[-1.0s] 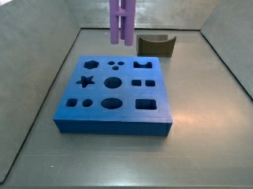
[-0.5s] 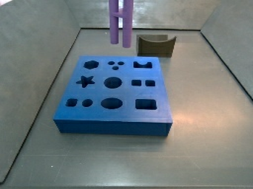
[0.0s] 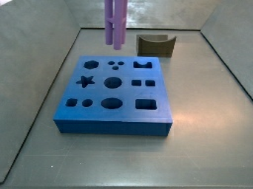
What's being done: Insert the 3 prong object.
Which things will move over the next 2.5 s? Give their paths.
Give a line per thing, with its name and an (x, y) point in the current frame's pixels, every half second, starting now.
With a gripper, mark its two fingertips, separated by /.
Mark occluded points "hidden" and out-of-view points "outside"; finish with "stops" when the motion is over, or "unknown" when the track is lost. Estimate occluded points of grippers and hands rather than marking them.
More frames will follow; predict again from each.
purple three-prong peg: (116, 22) (116, 23) (117, 27) (116, 31) (116, 33) (114, 46)
robot gripper: outside (106, 0)/(125, 10) (106, 5)/(124, 16) (106, 14)/(123, 25) (106, 16)/(123, 27) (103, 33)/(119, 43)

